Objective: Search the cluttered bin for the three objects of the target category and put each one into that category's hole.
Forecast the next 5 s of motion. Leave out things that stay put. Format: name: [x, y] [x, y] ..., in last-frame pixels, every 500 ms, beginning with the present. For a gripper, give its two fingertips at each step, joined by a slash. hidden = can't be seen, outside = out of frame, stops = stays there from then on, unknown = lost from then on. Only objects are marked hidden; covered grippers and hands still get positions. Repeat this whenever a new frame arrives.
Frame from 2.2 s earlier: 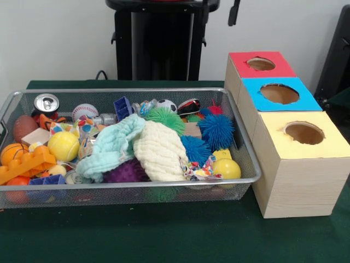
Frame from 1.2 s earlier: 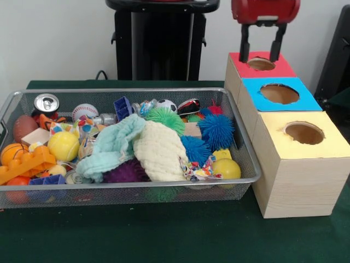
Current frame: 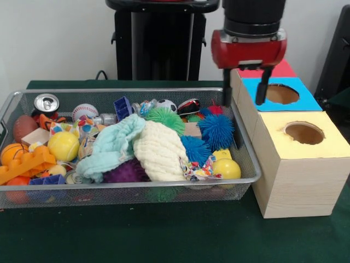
robot gripper: [226, 106]/[259, 105] [175, 108]/[209, 107] [144, 108]/[176, 108] [147, 99]/[176, 99] [151, 98]/[178, 98] [152, 100]/[179, 100] [136, 116]/[164, 116] [132, 121]/[160, 121] [129, 116]/[157, 116] [117, 86]/[146, 87] [104, 68]/[133, 70]

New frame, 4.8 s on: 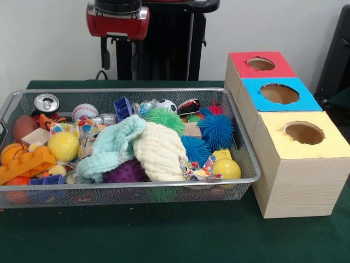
robot gripper: [106, 70]/[135, 72] [113, 66]/[141, 68] [131, 65]/[158, 67] [151, 74]/[176, 74] [157, 90]/[182, 87] [147, 104]/[174, 103] [134, 113]/[161, 112] [130, 117]/[157, 116] [135, 112]/[162, 111] [140, 110]/[167, 109] [139, 112]/[166, 111]

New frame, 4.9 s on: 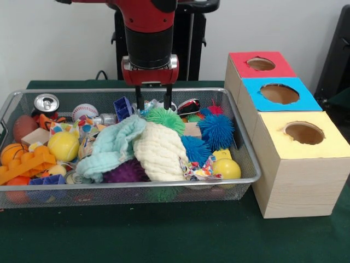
crushed clear plastic bottle: [149, 109] [146, 111] [140, 111] [135, 110] [133, 108] [140, 105] [160, 96] [176, 89] [192, 78] [203, 66] [218, 60]
blue plastic building block: [124, 110] [121, 108] [120, 108] [118, 107] [117, 107] [118, 108] stops
robot gripper: [141, 110]/[167, 110] [136, 116]/[161, 115] [122, 117]/[148, 116] [114, 117]/[136, 117] [116, 118]/[130, 117] [125, 113]/[138, 112] [147, 100]/[161, 100] [165, 92]/[179, 92] [182, 82]/[196, 81] [195, 70]/[209, 69] [210, 63]/[225, 62]

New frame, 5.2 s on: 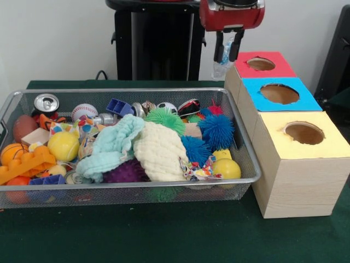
crushed clear plastic bottle: [225, 59] [248, 57] [272, 56] [282, 65] [299, 76] [322, 107] hidden hidden hidden hidden hidden
robot gripper: [218, 62]/[232, 61] [244, 60]/[258, 59] [269, 60]/[282, 58] [276, 70]/[289, 69] [276, 85]/[285, 85] [278, 93]/[286, 92] [286, 98]/[294, 98] [285, 95]/[293, 95] [295, 60]/[303, 60] [282, 20]/[290, 20] [266, 2]/[273, 2]

